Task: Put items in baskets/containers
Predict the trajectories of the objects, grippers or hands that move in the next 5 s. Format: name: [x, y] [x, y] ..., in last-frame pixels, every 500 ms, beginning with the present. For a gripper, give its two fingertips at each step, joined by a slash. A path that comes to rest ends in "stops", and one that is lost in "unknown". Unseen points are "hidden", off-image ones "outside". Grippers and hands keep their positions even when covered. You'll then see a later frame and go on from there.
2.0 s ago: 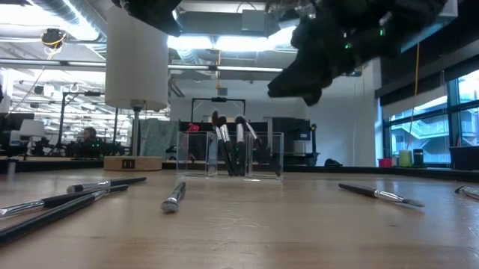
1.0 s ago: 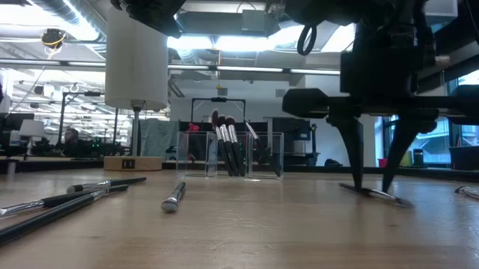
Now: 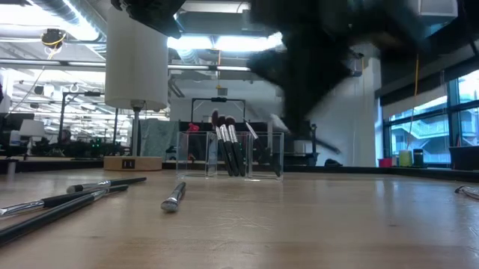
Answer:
black makeup brush with tapered grey tip: [305, 134] [246, 83] [253, 112] [258, 121] [265, 148] [266, 152] stops
black makeup brush with angled tip: [174, 197] [174, 197] [174, 197] [174, 197] [174, 197] [174, 197] [174, 197] [174, 197] [174, 197] [210, 196] [224, 196]
robot's right gripper: [285, 125]/[283, 125] [233, 67]/[234, 69] [247, 109]/[249, 110] [252, 115]/[253, 116] [255, 119]/[260, 122] [251, 89]/[248, 95] [241, 140]/[219, 136] [194, 172]/[167, 165] [195, 206]/[167, 197] [216, 211]/[213, 211] [225, 212]/[223, 212]

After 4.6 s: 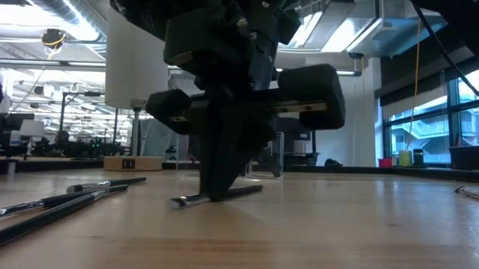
black makeup brush with angled tip: [216, 196] [225, 196] [231, 196] [231, 196] [227, 125] [260, 72] [265, 146] stops
robot's left gripper: [168, 40]/[174, 43] [168, 42]/[174, 45] [163, 46]/[170, 49] [161, 47]/[167, 50] [160, 49]/[166, 51] [160, 46]/[166, 49] [161, 43]/[168, 46] [161, 45]/[168, 47] [161, 69]/[169, 70] [105, 149]/[115, 152] [107, 163]/[123, 166]
robot's right gripper: [225, 213]/[222, 213] [227, 216]/[225, 216] [223, 221]/[222, 221] [228, 257]/[227, 255] [201, 129]/[201, 129] [249, 56]/[250, 57] [260, 87]/[260, 87] [247, 71]/[247, 72] [236, 51]/[236, 52] [262, 38]/[263, 39] [278, 24]/[280, 27]

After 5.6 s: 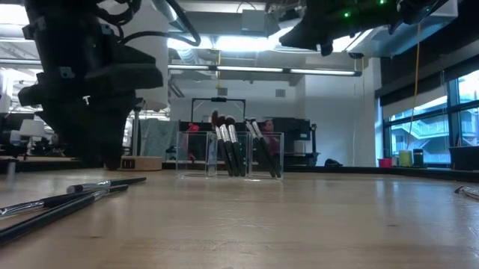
black makeup brush with flat tip: [106, 185] [97, 184] [109, 184] [166, 141] [223, 99] [241, 92] [259, 86] [273, 82] [273, 86] [261, 75] [255, 92]
robot's left gripper: [96, 165]/[115, 168] [84, 187]/[99, 192] [93, 188]/[93, 189] [150, 147]/[148, 149] [209, 95]/[207, 98] [253, 68]/[251, 72] [257, 72]/[255, 76] [260, 79]/[258, 83] [261, 79]/[260, 83] [251, 58]/[250, 74] [233, 37]/[251, 40]
robot's right gripper: [279, 40]/[281, 43] [280, 45]/[282, 47] [279, 45]/[281, 48] [286, 49]/[283, 58] [285, 69]/[280, 83] [284, 49]/[278, 66] [286, 52]/[276, 81] [283, 80]/[276, 105] [277, 86]/[276, 91] [257, 70]/[255, 75] [247, 100]/[247, 102]

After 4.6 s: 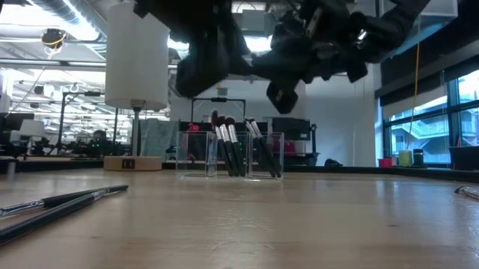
black makeup brush with flat tip: [258, 72] [255, 99] [259, 144] stops
slim black makeup brush with small pale tip: hidden hidden hidden hidden hidden hidden hidden hidden hidden [15, 142] [65, 120]
robot's left gripper: [247, 52]/[249, 70] [227, 42]/[244, 44] [205, 59]/[222, 62] [158, 122]/[180, 116] [37, 169]/[75, 159] outside outside outside outside outside [78, 112]/[80, 111]
robot's right gripper: [252, 68]/[251, 71] [247, 106]/[247, 107] [250, 124]/[252, 127] [263, 47]/[263, 54] [290, 31]/[288, 37] [278, 49]/[278, 53] [274, 39]/[273, 45] [277, 48]/[275, 53] [278, 47]/[276, 52] [277, 45]/[275, 51] [253, 54]/[248, 66]

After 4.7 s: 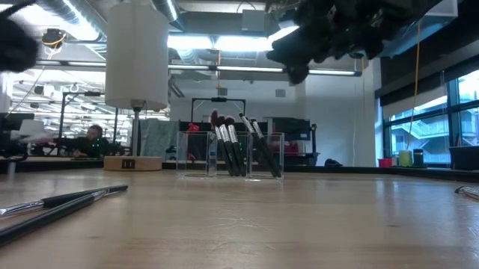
slim black makeup brush with small pale tip: [15, 142] [99, 105] [182, 68] [208, 62] [219, 64] [230, 69] [251, 80] [271, 103] [270, 129] [273, 140] [274, 140]
robot's left gripper: outside [121, 96]/[122, 95] [194, 59]/[196, 58] [218, 68]/[220, 66] [222, 63]/[223, 61] [222, 64]/[224, 60] [207, 86]/[217, 76] [190, 114]/[200, 108] [188, 120]/[197, 114] [180, 134]/[189, 129] [138, 149]/[147, 146]
robot's right gripper: [271, 46]/[267, 55] [249, 48]/[241, 64] [237, 27]/[227, 50] [228, 24]/[225, 47] [226, 28]/[225, 41] [226, 34]/[226, 36] [256, 51]/[256, 52] [257, 89]/[257, 90] [257, 106]/[258, 109] [257, 82]/[258, 89] [294, 33]/[293, 43]

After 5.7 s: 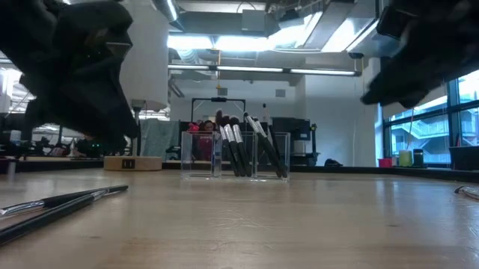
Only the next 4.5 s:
black makeup brush with fine tip: [470, 194] [470, 194] [470, 194] [470, 194] [470, 194] [468, 195] [464, 198] [434, 201] [422, 203] [419, 203]
black makeup brush with bent tip: [471, 191] [471, 191] [471, 191] [471, 191] [471, 191] [468, 192] [465, 193] [445, 191] [436, 190] [436, 189]
robot's left gripper: [127, 145]/[137, 136] [137, 165]/[148, 157] [146, 163]/[156, 157] [154, 166]/[164, 162] [156, 167]/[165, 163] [154, 168]/[163, 163] [155, 165]/[165, 159] stops
robot's right gripper: [371, 91]/[365, 102] [461, 148]/[454, 161] outside [469, 165]/[477, 167] outside [476, 198]/outside [466, 208]/outside [403, 173]/[409, 173] [400, 157]/[408, 158] [415, 194]/[424, 192]

